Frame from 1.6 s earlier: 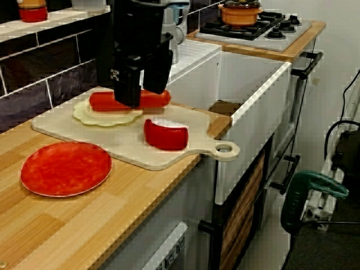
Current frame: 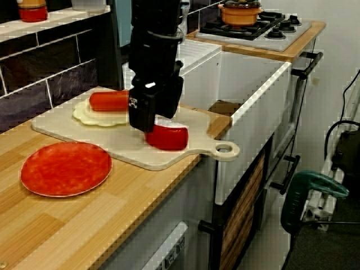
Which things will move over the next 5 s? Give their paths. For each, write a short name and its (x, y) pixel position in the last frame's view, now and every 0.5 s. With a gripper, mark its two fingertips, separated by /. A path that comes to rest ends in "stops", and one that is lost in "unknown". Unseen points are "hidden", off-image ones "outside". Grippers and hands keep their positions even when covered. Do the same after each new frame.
red and white toy sushi: (166, 134) (165, 134) (165, 134) (158, 134) (125, 132) (93, 131) (60, 129) (57, 141) (57, 147) (58, 152) (59, 158)
black robot gripper: (143, 130)/(165, 116) (147, 133)/(168, 118) (150, 136)/(171, 121) (146, 139)/(167, 122) (112, 136)/(134, 120) (78, 134)/(102, 118) (44, 132)/(69, 115) (41, 144)/(66, 127) (44, 148)/(71, 130) (50, 150)/(78, 132) (56, 152)/(84, 133)

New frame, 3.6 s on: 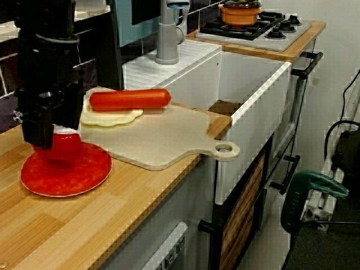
red and white toy sushi: (57, 143) (58, 148) (58, 153) (59, 159) stops
black robot gripper: (40, 146)/(66, 129) (46, 148)/(72, 130) (51, 150)/(79, 132) (57, 153)/(85, 134) (81, 131)/(107, 114) (105, 107)/(129, 92) (113, 94)/(137, 78) (117, 91)/(138, 77) (119, 96)/(133, 83) (118, 98)/(129, 86) (115, 98)/(124, 89)

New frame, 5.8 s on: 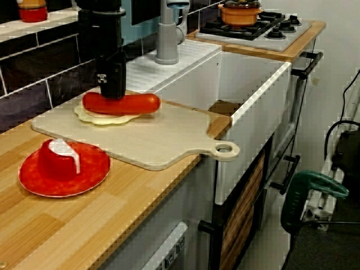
red toy sausage: (121, 103) (123, 102) (125, 100) (125, 101) (126, 101) (126, 101) (127, 101) (125, 101) (116, 101) (118, 101) (133, 104)
black robot gripper: (111, 98)/(116, 92) (105, 100)/(114, 92) (98, 103)/(112, 91) (102, 106)/(117, 91) (108, 109)/(122, 93) (110, 110)/(124, 95) (112, 111)/(124, 97) (112, 113)/(122, 99) (101, 115)/(112, 100) (103, 115)/(114, 100) (118, 117)/(129, 102)

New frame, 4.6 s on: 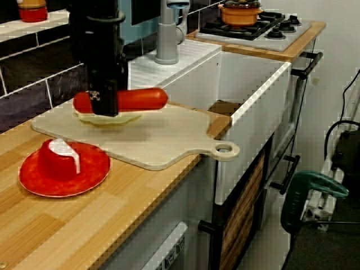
red toy sausage: (120, 101) (137, 104) (153, 108) (159, 112) (157, 115) (154, 115) (150, 117) (146, 127) (147, 129) stops
black robot gripper: (105, 115)/(116, 100) (121, 118)/(133, 103) (138, 120)/(149, 105) (145, 124)/(156, 109) (144, 127)/(154, 111) (140, 129)/(151, 113) (135, 131)/(147, 114) (133, 133)/(145, 117) (124, 127)/(137, 110) (110, 121)/(127, 103) (85, 125)/(112, 109)

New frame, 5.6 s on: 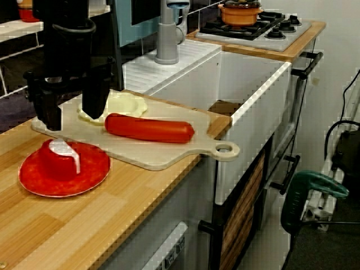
red and white toy sushi: (59, 160) (59, 160) (59, 160) (60, 160) (62, 159) (57, 144) (52, 128) (68, 115) (94, 104) (112, 94) (129, 84)
black robot gripper: (55, 129)/(93, 117) (32, 134)/(79, 122) (36, 150)/(83, 138) (40, 160)/(83, 148) (44, 165)/(81, 154) (38, 150)/(76, 139) (32, 135)/(70, 124) (49, 121)/(85, 111) (75, 109)/(110, 101) (93, 99)/(127, 91) (111, 89)/(145, 82)

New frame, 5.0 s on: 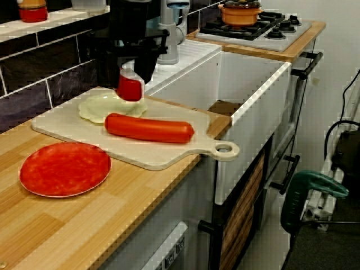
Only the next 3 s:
red and white toy sushi: (129, 84) (123, 92) (117, 99) (111, 102) (106, 102) stops
black robot gripper: (111, 89)/(145, 82) (106, 94)/(138, 88) (100, 99)/(132, 94) (95, 106)/(128, 98) (89, 114)/(125, 102) (100, 106)/(132, 94) (111, 99)/(140, 86)

